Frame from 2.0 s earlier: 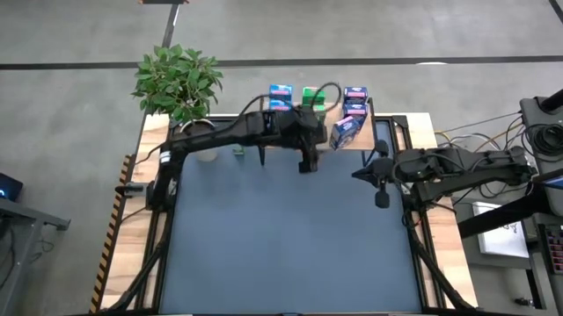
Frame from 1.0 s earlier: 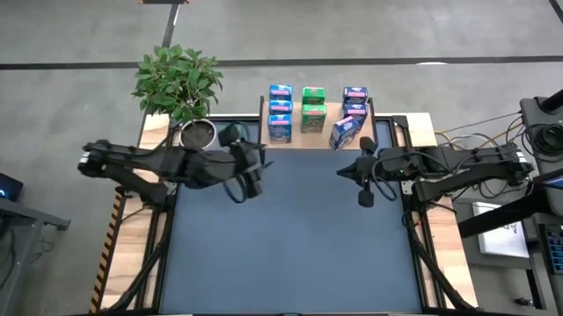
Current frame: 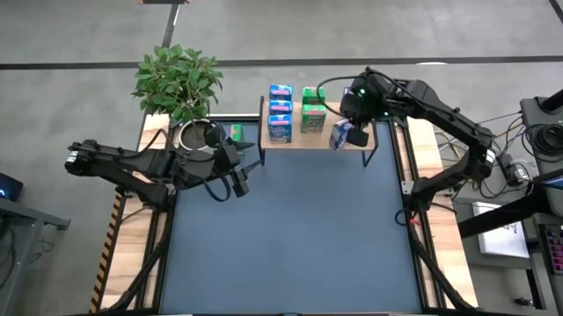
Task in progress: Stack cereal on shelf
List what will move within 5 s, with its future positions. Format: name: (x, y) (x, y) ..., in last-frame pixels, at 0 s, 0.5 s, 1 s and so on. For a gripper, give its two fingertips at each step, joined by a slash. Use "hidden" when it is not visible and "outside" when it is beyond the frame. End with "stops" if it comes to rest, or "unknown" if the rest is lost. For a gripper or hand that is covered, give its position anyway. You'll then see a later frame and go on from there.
robot's right gripper: (344, 117)/(344, 117) (343, 118)/(343, 118) (350, 118)/(350, 118) (354, 116)/(354, 116) (352, 115)/(352, 115) (349, 119)/(349, 119) (350, 120)/(350, 120) (361, 115)/(361, 115) (363, 120)/(363, 120) stops

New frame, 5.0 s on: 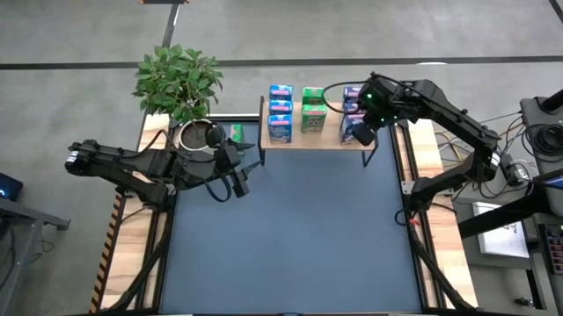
robot's right gripper: (364, 120)/(364, 120) (371, 120)/(371, 120) (369, 123)/(369, 123) (368, 126)/(368, 126) (357, 115)/(357, 115) (352, 118)/(352, 118) (353, 117)/(353, 117) (344, 108)/(344, 108) stops

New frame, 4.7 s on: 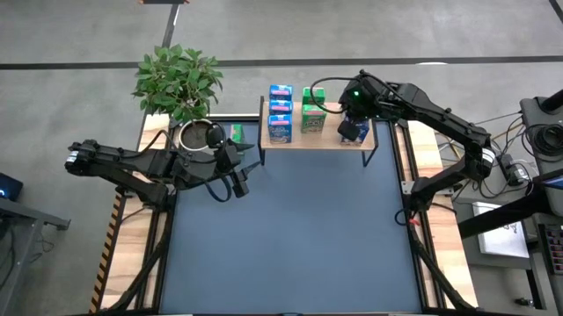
green cereal box: (238, 140) (238, 140) (238, 140) (238, 140) (238, 140) (238, 140) (238, 140) (239, 140) (240, 144) (239, 157) (251, 190)
robot's left gripper: (254, 146)/(261, 160) (254, 146)/(261, 160) (251, 138)/(259, 151) (230, 125)/(240, 133) (228, 129)/(238, 135) (230, 133)/(242, 138) (229, 132)/(242, 138) (231, 135)/(240, 139) (235, 140)/(241, 144) (230, 150)/(236, 155) (242, 183)/(245, 190)
robot's right gripper: (346, 110)/(346, 110) (349, 104)/(349, 104) (350, 120)/(350, 120) (346, 133)/(346, 133) (344, 133)/(344, 133) (344, 134)/(344, 134) (344, 134)/(344, 134) (344, 134)/(344, 134) (344, 134)/(344, 134) (344, 135)/(344, 135) (340, 149)/(340, 149)

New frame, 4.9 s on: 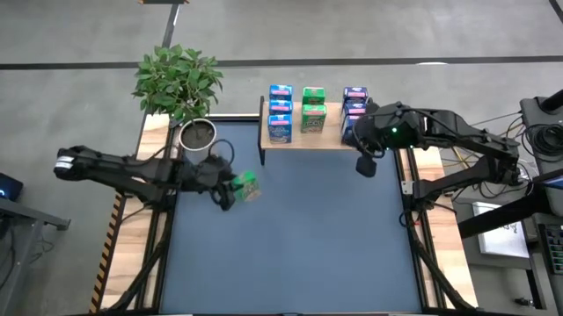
green cereal box: (246, 187) (270, 205) (285, 212) (288, 210) (286, 208) (284, 208) (285, 208) (293, 193) (309, 155) (314, 138) (312, 136)
robot's left gripper: (239, 177)/(242, 184) (260, 200)/(260, 209) (283, 205)/(283, 214) (289, 205)/(289, 214) (285, 200)/(285, 215) (271, 196)/(272, 211) (266, 194)/(268, 210) stops
robot's right gripper: (342, 140)/(342, 140) (325, 183)/(325, 183) (321, 195)/(321, 195) (315, 200)/(315, 196) (302, 209)/(300, 193) (288, 211)/(286, 196) (289, 209)/(288, 198) (292, 206)/(290, 199) (313, 152)/(313, 144) (315, 139)/(316, 131) (315, 136)/(316, 124)

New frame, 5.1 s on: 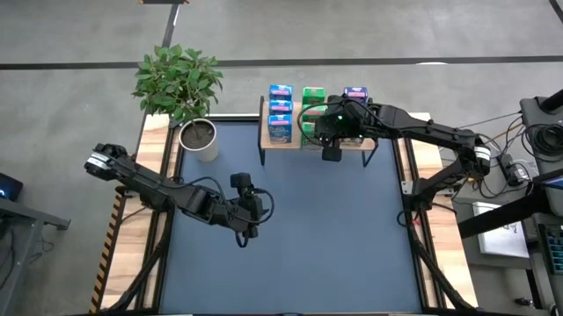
robot's left gripper: (266, 193)/(268, 208) (279, 184)/(283, 200) (303, 165)/(308, 175) (310, 151)/(311, 152) (311, 148)/(311, 148) (312, 151)/(312, 151) (313, 153)/(313, 153) (313, 154)/(313, 154) (314, 155)/(314, 155) (312, 154)/(312, 154) (309, 149)/(309, 149)
robot's right gripper: (314, 135)/(316, 123) (314, 135)/(316, 122) (319, 133)/(320, 120) (323, 133)/(325, 120) (323, 138)/(324, 124) (318, 146)/(319, 139) (319, 136)/(319, 135) (322, 132)/(322, 131) (323, 129)/(323, 128) (320, 137)/(321, 136) (321, 142)/(322, 141)

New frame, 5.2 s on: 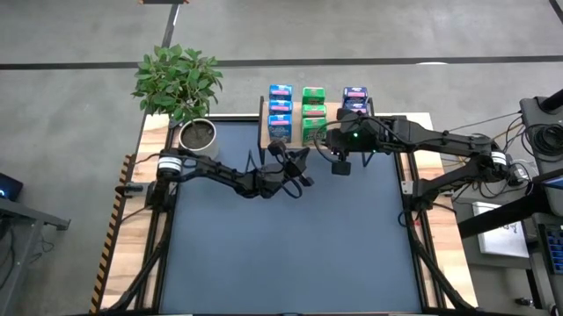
robot's left gripper: (308, 148)/(308, 148) (307, 145)/(307, 145) (306, 143)/(306, 143) (310, 154)/(310, 154) (300, 160)/(300, 160) (274, 170)/(274, 170) (260, 167)/(260, 167) (256, 165)/(256, 165) (245, 182)/(245, 182) (236, 178)/(236, 178) (233, 181)/(233, 181)
robot's right gripper: (321, 143)/(321, 141) (321, 143)/(321, 141) (321, 143)/(321, 141) (323, 144)/(323, 143) (323, 153)/(323, 151) (323, 159)/(323, 158) (322, 169)/(322, 168) (325, 174)/(325, 173) (333, 171)/(333, 170) (341, 171)/(341, 170) (351, 171)/(352, 170)

